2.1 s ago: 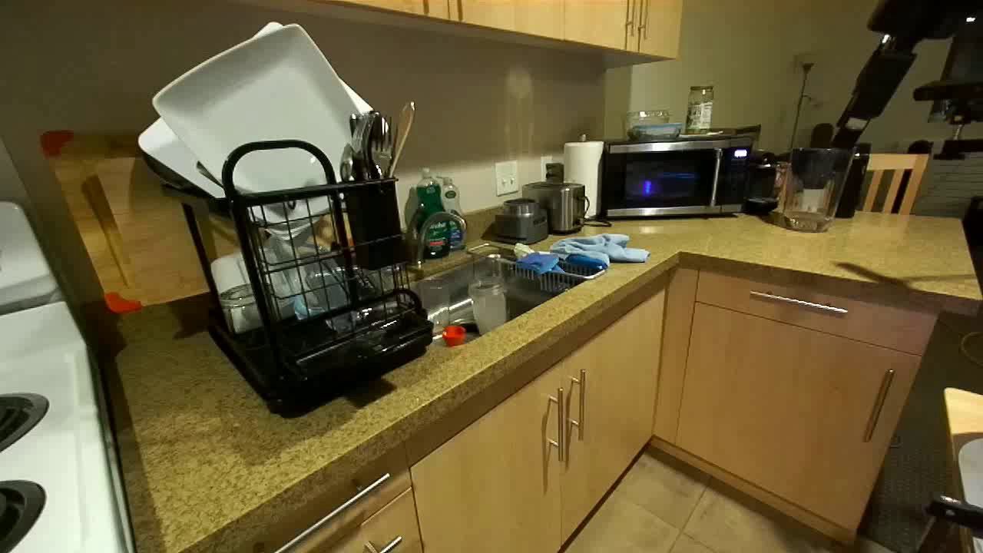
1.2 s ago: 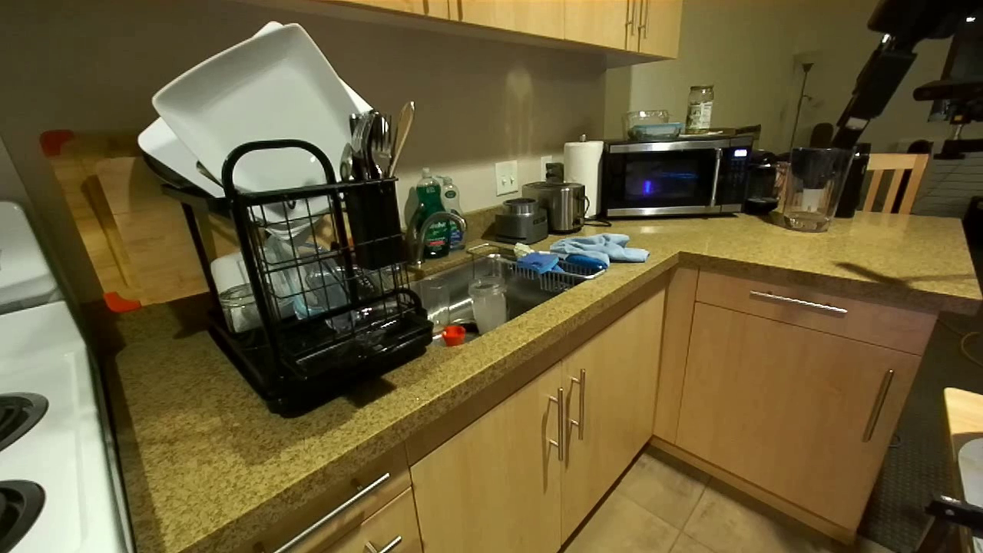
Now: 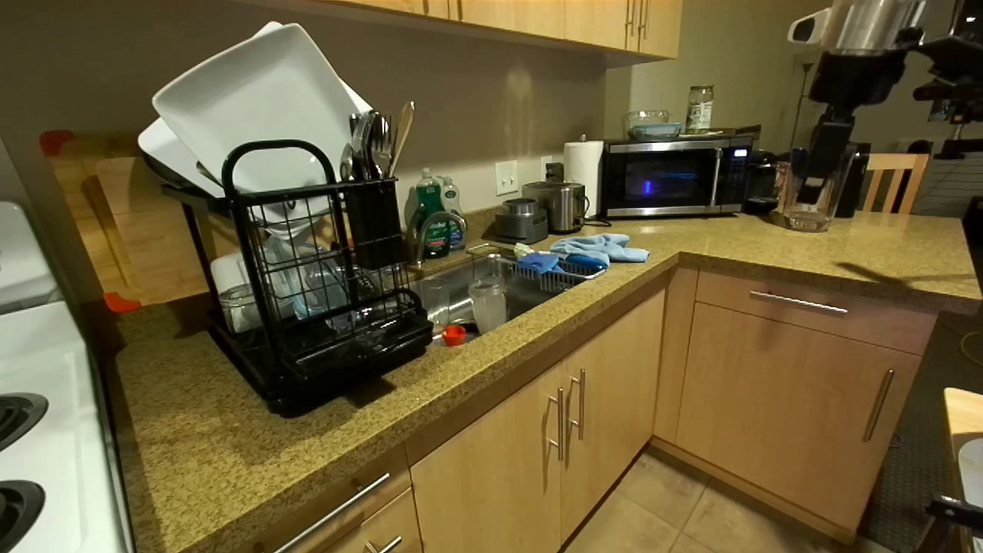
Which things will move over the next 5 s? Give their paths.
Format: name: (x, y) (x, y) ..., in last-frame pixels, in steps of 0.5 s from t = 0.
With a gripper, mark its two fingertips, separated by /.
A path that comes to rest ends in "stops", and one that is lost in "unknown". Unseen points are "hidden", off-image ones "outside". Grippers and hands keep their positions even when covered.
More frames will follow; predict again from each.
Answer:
gripper: (813, 179)/(805, 201) (786, 217)/(778, 242) (751, 258)/(743, 286) (725, 289)/(717, 319) (710, 311)/(699, 341) (687, 327)/(674, 355) (660, 348)/(648, 377) (638, 355)/(627, 385) (630, 360)/(619, 390) (630, 360)/(620, 390) (631, 381)/(622, 413)

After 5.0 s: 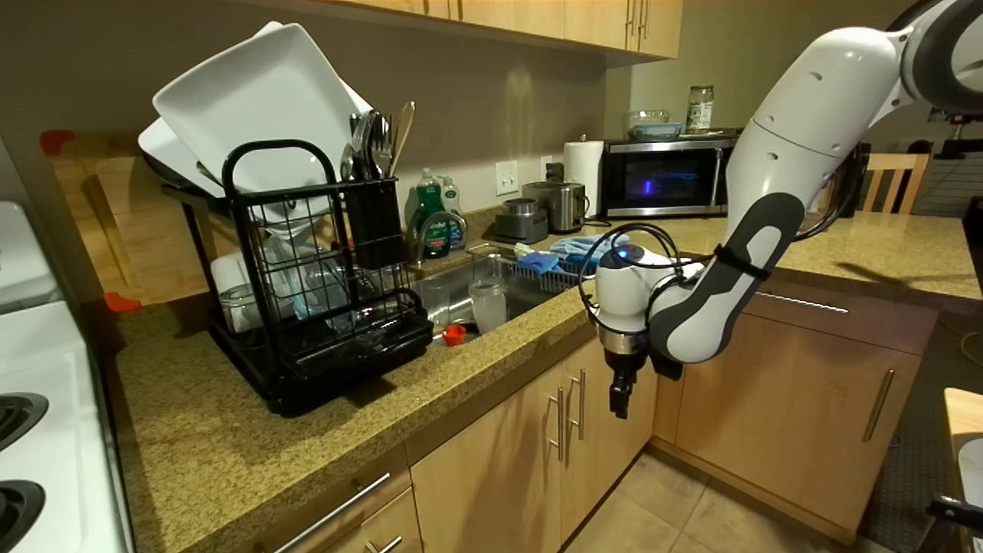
gripper: (631, 381)/(622, 413) (615, 381)/(605, 412) (601, 384)/(591, 414) (587, 382)/(578, 412) (583, 387)/(579, 418) (574, 385)/(572, 417) (564, 379)/(563, 411) stops

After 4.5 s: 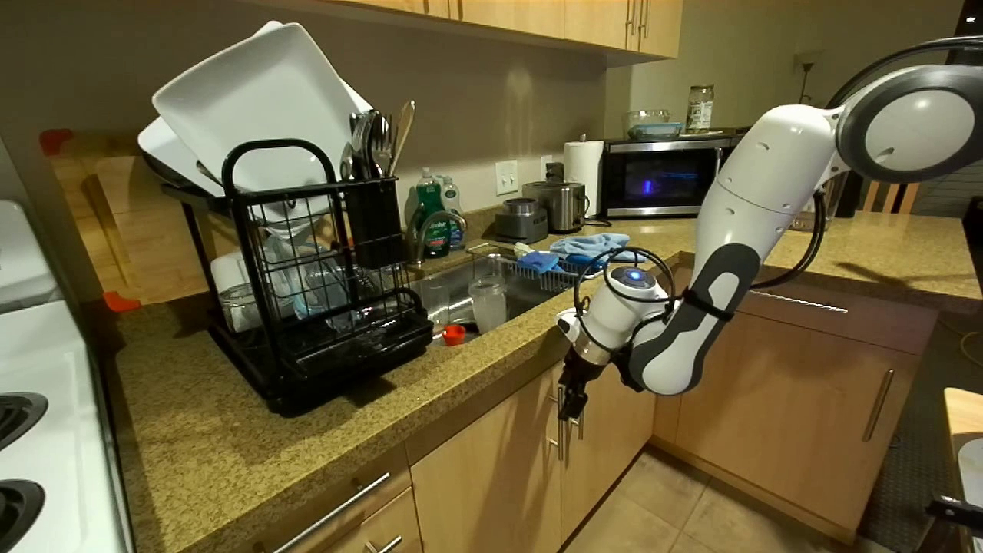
gripper: (563, 384)/(562, 416) (563, 381)/(565, 413) (562, 379)/(564, 411) (556, 386)/(561, 419) (554, 389)/(560, 422) (553, 389)/(559, 423) (555, 387)/(563, 421) (555, 388)/(565, 421) (558, 390)/(569, 424) (564, 396)/(578, 429) (564, 397)/(578, 429)

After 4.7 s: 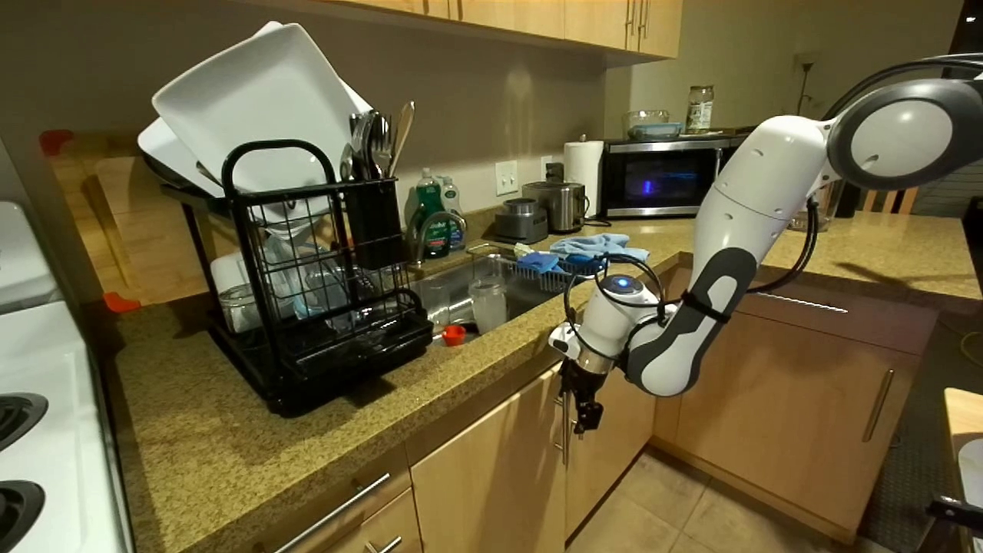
light wooden cabinet door with metal handle: (496, 488) (497, 489) (498, 490) (500, 491) (503, 493) (508, 497) (512, 502) (515, 505) (518, 511) (522, 518) (526, 525)
gripper: (564, 396)/(578, 429) (564, 397)/(577, 429) (565, 398)/(579, 430) (570, 401)/(585, 434) (575, 404)/(592, 438) (590, 415)/(608, 452) (601, 425)/(621, 465) (609, 432)/(628, 474) (613, 438)/(633, 481) (620, 448)/(640, 493) (635, 470)/(655, 521)

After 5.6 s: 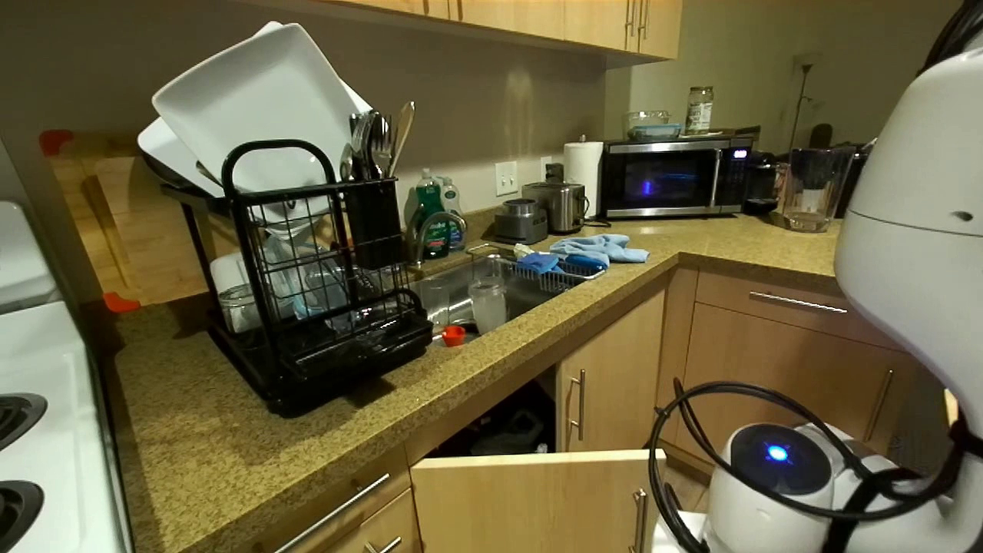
light wooden cabinet door with metal handle: (534, 533) (511, 500) (504, 494) (497, 489) stops
gripper: outside outside (648, 496)/(667, 551) (620, 448)/(633, 492) (588, 421)/(602, 460) (569, 404)/(580, 441) (561, 392)/(571, 428) (560, 386)/(573, 422) (567, 377)/(583, 411) (573, 394)/(593, 429) (571, 393)/(592, 427)

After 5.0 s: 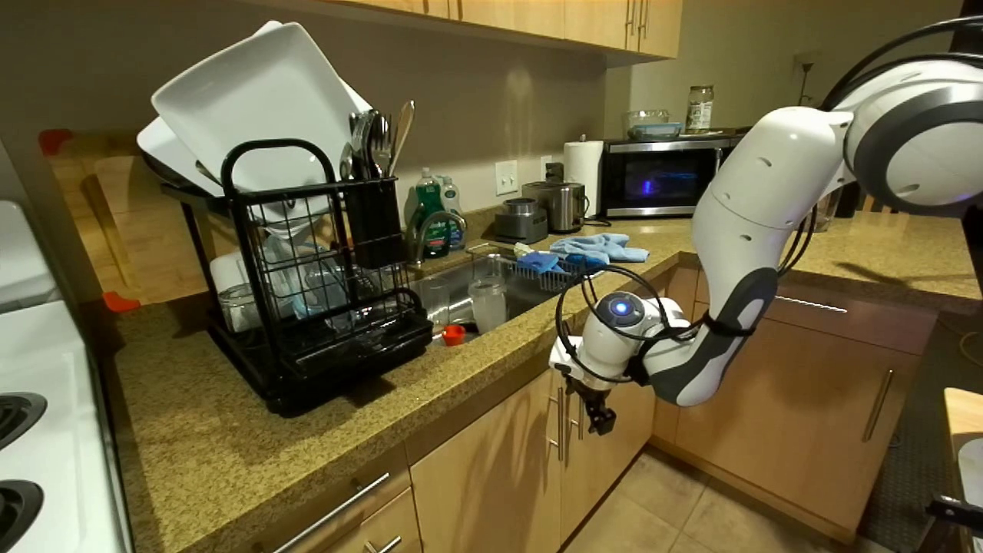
gripper: (571, 393)/(592, 427) (563, 375)/(583, 410) (566, 373)/(585, 408) (570, 383)/(589, 417) (563, 380)/(581, 415) (564, 386)/(582, 421) (563, 386)/(580, 422) (562, 387)/(578, 423) (559, 392)/(572, 428) (557, 395)/(566, 429) (556, 395)/(564, 428)

